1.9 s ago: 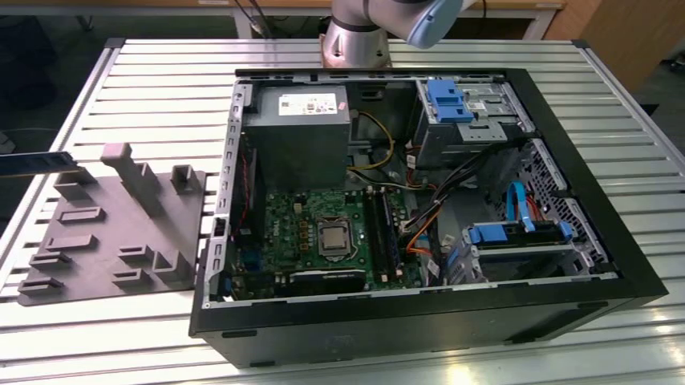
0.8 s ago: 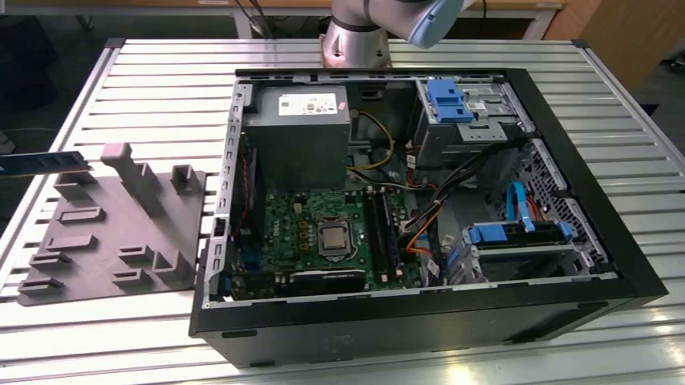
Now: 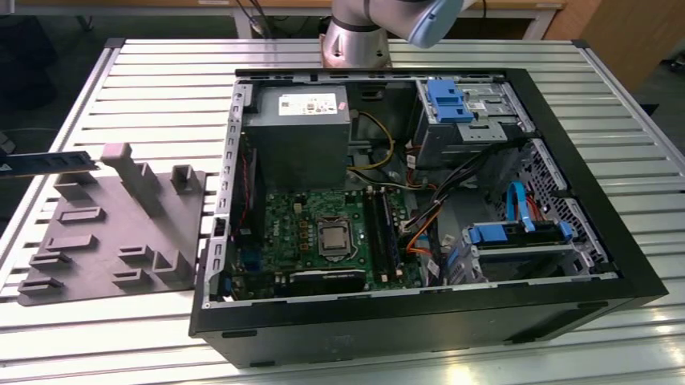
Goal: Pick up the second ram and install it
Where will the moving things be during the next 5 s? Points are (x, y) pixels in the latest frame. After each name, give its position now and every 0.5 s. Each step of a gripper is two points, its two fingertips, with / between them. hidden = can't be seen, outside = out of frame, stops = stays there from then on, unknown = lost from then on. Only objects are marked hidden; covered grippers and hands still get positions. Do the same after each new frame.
blue RAM stick: (15, 165) (19, 165) (23, 165) (27, 165) (32, 164) (37, 164) (43, 164) (50, 164) (58, 163) (66, 163) (74, 163)
gripper: outside outside outside (3, 159)/(2, 161) (7, 159)/(7, 161) (12, 159)/(12, 160) (20, 159)/(19, 160) (27, 159)/(27, 160) (35, 158)/(34, 159) (43, 158)/(42, 159) (52, 158)/(52, 159)

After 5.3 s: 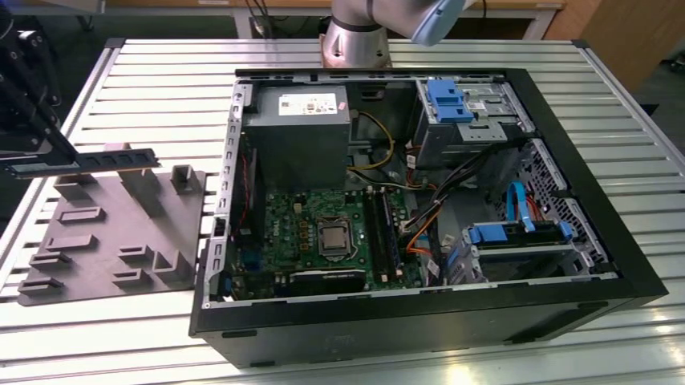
blue RAM stick: (79, 163) (87, 162) (95, 162) (102, 162) (110, 161) (116, 161) (122, 161) (128, 160) (134, 160) (140, 159) (146, 159)
gripper: (58, 157)/(58, 159) (66, 157)/(66, 158) (75, 157)/(74, 158) (83, 156)/(83, 157) (91, 156)/(91, 157) (98, 155)/(97, 157) (104, 155)/(104, 156) (111, 155)/(110, 156) (117, 154)/(116, 156) (122, 154)/(122, 155) (128, 154)/(127, 155)

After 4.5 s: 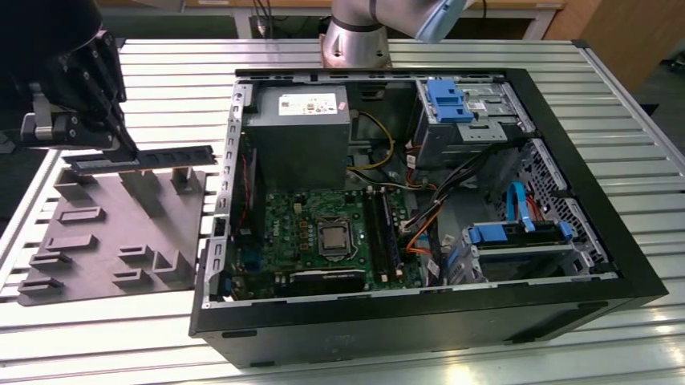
blue RAM stick: (140, 159) (146, 159) (151, 159) (158, 158) (164, 158) (171, 158) (177, 158) (183, 157) (191, 157) (199, 157) (207, 156)
gripper: (122, 154)/(122, 155) (128, 154)/(127, 155) (134, 154)/(134, 155) (141, 153)/(140, 154) (148, 153)/(147, 154) (155, 153)/(155, 154) (163, 152)/(162, 153) (169, 152)/(169, 153) (176, 152)/(176, 153) (184, 151)/(184, 152) (191, 151)/(191, 152)

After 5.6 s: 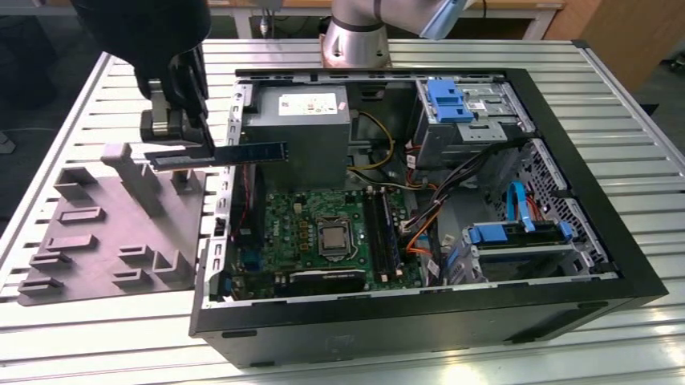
blue RAM stick: (217, 156) (225, 156) (232, 155) (240, 155) (248, 155) (255, 155) (263, 154) (270, 154) (277, 154) (283, 154) (291, 154)
gripper: (201, 150)/(201, 152) (208, 150)/(208, 151) (216, 150)/(216, 151) (224, 150)/(224, 151) (232, 149)/(232, 150) (240, 149)/(240, 150) (248, 149)/(248, 150) (256, 148)/(256, 149) (262, 148)/(262, 149) (269, 148)/(269, 149) (276, 148)/(276, 149)

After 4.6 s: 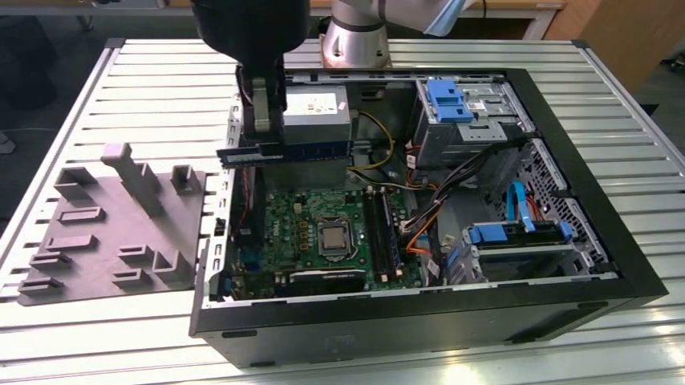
blue RAM stick: (285, 154) (292, 154) (300, 153) (308, 153) (316, 153) (323, 153) (329, 153) (331, 153) (333, 154) stops
gripper: (271, 148)/(271, 149) (278, 148)/(278, 149) (286, 147)/(286, 149) (295, 147)/(295, 148) (303, 147)/(303, 148) (311, 147)/(311, 148) (317, 147)/(317, 148) (320, 147)/(320, 148) stops

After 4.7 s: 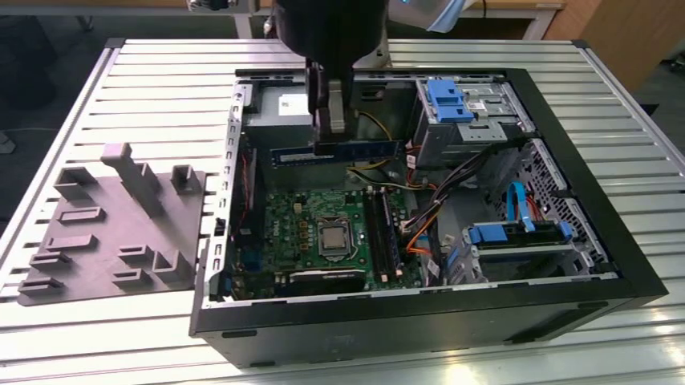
blue RAM stick: (336, 154) (338, 155) (339, 156) (340, 157) (341, 157) (342, 158) (343, 158) (345, 158) stops
gripper: (323, 148)/(324, 149) (325, 149)/(325, 150) (326, 150)/(326, 151) (327, 150)/(327, 151) (328, 151)/(328, 152) (330, 152)/(330, 153) (331, 153)/(332, 154) (334, 154)/(334, 155) stops

